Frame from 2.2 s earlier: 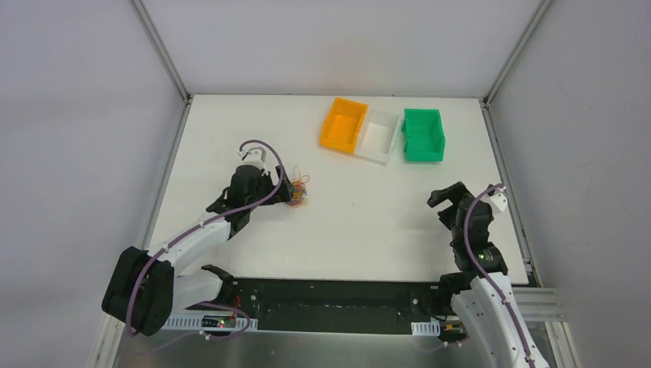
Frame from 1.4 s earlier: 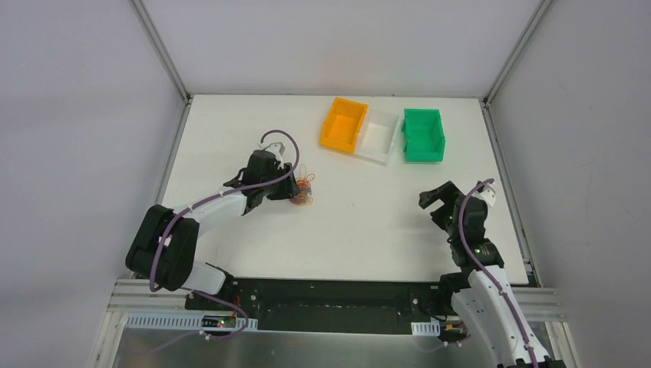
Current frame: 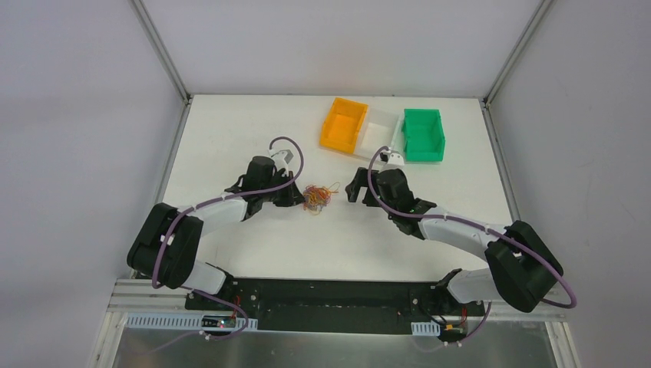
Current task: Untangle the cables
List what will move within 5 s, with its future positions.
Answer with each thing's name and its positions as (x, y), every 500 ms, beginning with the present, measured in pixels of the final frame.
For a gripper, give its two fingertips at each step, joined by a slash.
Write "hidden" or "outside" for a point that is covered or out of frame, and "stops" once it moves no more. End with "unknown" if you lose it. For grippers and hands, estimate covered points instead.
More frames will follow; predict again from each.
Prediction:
tangled multicolour cable bundle: (317, 198) (323, 202) (328, 205) (329, 205) (335, 196) (330, 192) (317, 198) (317, 199) (312, 201) (291, 197) (270, 193)
yellow cable: (318, 198) (325, 202) (329, 205) (330, 205) (349, 195) (363, 190) (362, 200) (361, 205) (364, 208) (389, 210) (415, 212)
red cable: (318, 197) (324, 201) (329, 204) (330, 204) (342, 194) (341, 192) (325, 199) (326, 200) (325, 200) (304, 194) (283, 189)
blue cable: (316, 198) (323, 202) (328, 205) (329, 205) (333, 197) (323, 193) (307, 198) (307, 200) (303, 202) hidden hidden
robot's left gripper: (305, 199)/(305, 199) (314, 202)/(314, 202) (317, 202)/(317, 202) (317, 203)/(317, 203) (298, 193)/(298, 193) (253, 191)/(253, 191) (244, 196)/(260, 191) (284, 192)/(309, 196) (303, 196)/(324, 200) (304, 197)/(304, 197) (259, 192)/(260, 192)
robot's right gripper: (347, 188)/(371, 190) (349, 186)/(373, 189) (349, 189)/(367, 192) (348, 194)/(348, 194) (378, 182)/(378, 182) (432, 183)/(432, 183) (427, 184)/(429, 186) (366, 181)/(393, 189) (361, 196)/(388, 201) (377, 198)/(377, 198) (435, 194)/(435, 194)

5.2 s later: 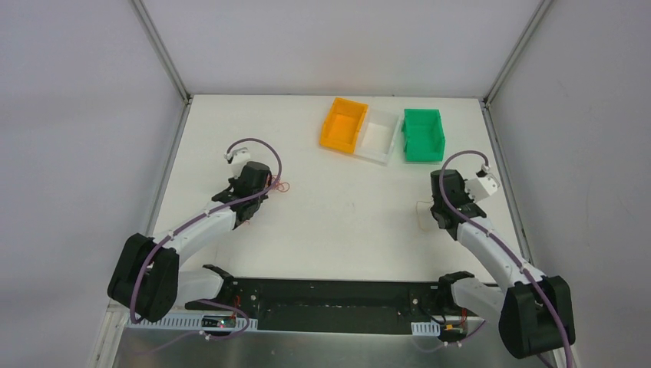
tangled multicolour cable bundle: (260, 191) (288, 193) (296, 194) (297, 195) (299, 195) (300, 196) (304, 200) (314, 206) (313, 213) stops
yellow cable: (427, 213) (420, 188) (422, 130) (429, 131) (424, 134) (421, 138) (419, 141) hidden (423, 141) stops
red cable: (274, 187) (300, 190) (310, 192) (311, 193) (313, 194) (314, 195) (317, 199) (326, 207) (327, 215) stops
blue cable: hidden (277, 199) (285, 200) (286, 201) (287, 201) (289, 201) (293, 203) (303, 208) stops
robot's left gripper: (253, 190)/(253, 190) (283, 192)/(283, 192) (291, 192)/(292, 192) (292, 193)/(293, 193) (294, 193)/(294, 193) (294, 194)/(294, 194) (296, 195)/(296, 195) (307, 203)/(307, 203) (301, 196)/(318, 199) (297, 190)/(314, 192) (314, 194)/(326, 195)
robot's right gripper: (449, 195)/(449, 195) (437, 170)/(437, 170) (451, 101)/(451, 101) (452, 102)/(452, 102) (441, 111)/(441, 111) (430, 138)/(431, 138) (416, 125)/(438, 139) (393, 140)/(416, 152) (347, 202)/(360, 204) (332, 213)/(340, 213) (336, 210)/(336, 210)

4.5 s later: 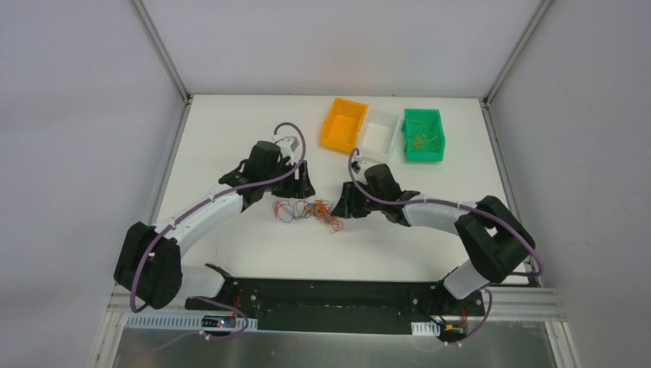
tangled multicolour cable bundle: (311, 212) (310, 212) (306, 211) (285, 201) (260, 199) (264, 201) (286, 201) (302, 200) (304, 200) (305, 200) (312, 201)
red cable: (327, 216) (327, 216) (334, 212) (355, 196) (393, 190) (397, 172) (382, 147) (374, 128) (383, 124) (377, 138) (377, 138)
blue cable: (304, 210) (304, 210) (307, 210) (311, 197) (278, 196) (276, 202) (299, 208) (314, 212) (315, 212) (316, 213) (320, 216)
robot's left gripper: (298, 190)/(314, 191) (315, 194)/(326, 195) (322, 206)/(322, 206) (283, 189)/(283, 189) (255, 185)/(256, 185) (263, 189)/(263, 189) (303, 187)/(303, 187) (309, 189)/(309, 189) (308, 188)/(309, 188) (309, 189)/(309, 189) (320, 193)/(320, 193)
robot's right gripper: (332, 213)/(339, 213) (336, 210)/(336, 210) (341, 206)/(341, 206) (390, 193)/(390, 193) (417, 190)/(417, 190) (414, 191)/(414, 191) (388, 145)/(388, 145) (385, 111)/(385, 111) (393, 107)/(393, 107) (379, 119)/(396, 127) (361, 164)/(379, 168)

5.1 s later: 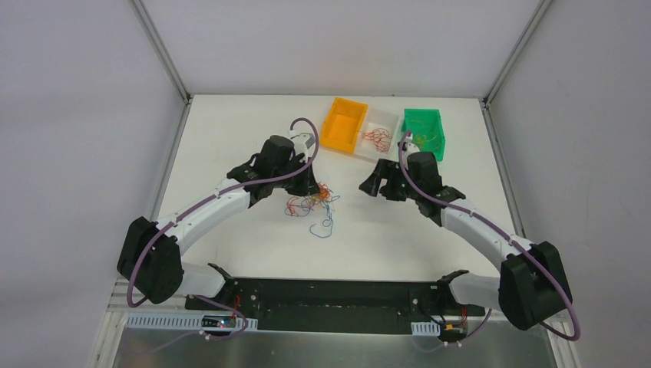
tangled multicolour cable bundle: (313, 201) (310, 199) (307, 197) (303, 195) (296, 188) (281, 180) (273, 186) (283, 194) stops
blue cable: (321, 217) (320, 212) (320, 209) (320, 205) (331, 197) (355, 190) (364, 193) (357, 197) (348, 203) (338, 209) (341, 208)
robot's left gripper: (320, 190)/(320, 190) (315, 185)/(316, 185) (312, 184)/(312, 184) (312, 184)/(313, 184) (282, 171)/(282, 171) (249, 169)/(249, 169) (225, 175)/(225, 175) (261, 180)/(261, 180) (274, 177)/(275, 177) stops
robot's right gripper: (360, 186)/(379, 189) (358, 197)/(376, 199) (336, 214)/(353, 212) (320, 216)/(331, 214) (360, 199)/(360, 199) (418, 195)/(418, 195) (441, 197)/(441, 197) (415, 187)/(434, 205) (346, 194)/(371, 192) (310, 206)/(329, 191) (318, 204)/(318, 203)

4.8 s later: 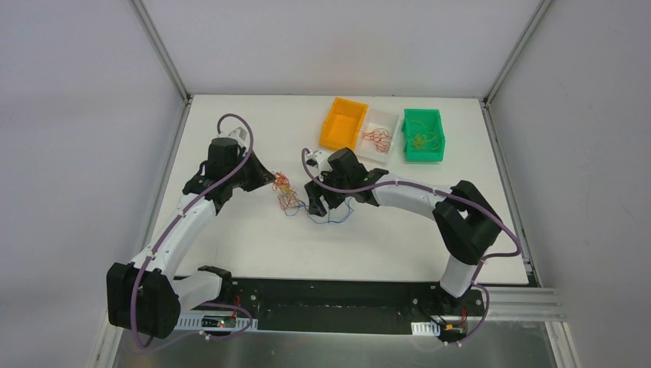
tangled multicolour cable bundle: (287, 194) (273, 194) (258, 194) (252, 193) (260, 194) (261, 194) (261, 194) (263, 195) stops
blue cable: (332, 212) (360, 200) (389, 188) (399, 189) (391, 208) (389, 210) (385, 205) (336, 130) (342, 117) (344, 127) (347, 131)
robot's left gripper: (274, 176)/(274, 176) (260, 176)/(261, 176) (232, 174)/(233, 174) (233, 178)/(233, 178) (252, 180)/(253, 180) (257, 180)/(258, 180) (257, 180)/(258, 180) (260, 182)/(261, 181) (264, 183)/(264, 183) stops
robot's right gripper: (310, 211)/(323, 199) (350, 182)/(350, 182) (414, 170)/(414, 170) (425, 179)/(425, 179) (391, 187)/(416, 199) (379, 198)/(405, 205) (381, 192)/(381, 192) (333, 117)/(333, 117) (343, 103)/(343, 103) (349, 123)/(349, 123) (340, 126)/(356, 129)

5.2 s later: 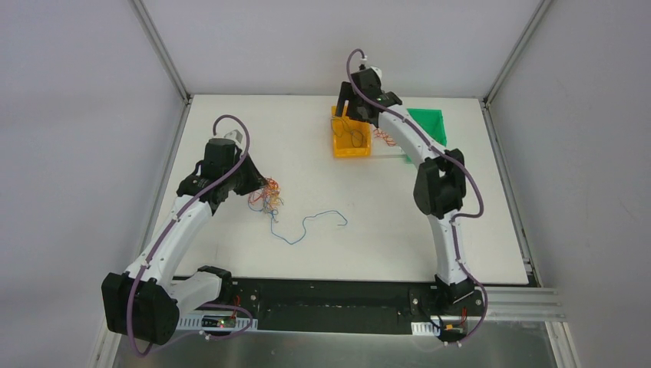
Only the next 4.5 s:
tangled multicolour cable bundle: (267, 196) (267, 197) (267, 198) (267, 198) (267, 198) (267, 198) (267, 198) (270, 199) (278, 200) (286, 202)
robot's left gripper: (266, 182)/(267, 181) (269, 184)/(270, 183) (270, 184)/(271, 184) (270, 183)/(271, 183) (270, 184)/(271, 184) (270, 184)/(271, 184) (270, 184)/(271, 184) (271, 185)/(273, 184) (271, 185)/(277, 183) (262, 198)/(289, 192)
robot's right gripper: (341, 113)/(363, 117) (351, 120)/(374, 124) (334, 123)/(356, 125) (315, 136)/(333, 125) (330, 126)/(333, 124) (335, 123)/(335, 123) (356, 126)/(356, 126) (346, 130)/(359, 128) (346, 125)/(373, 122) (343, 179)/(369, 176)

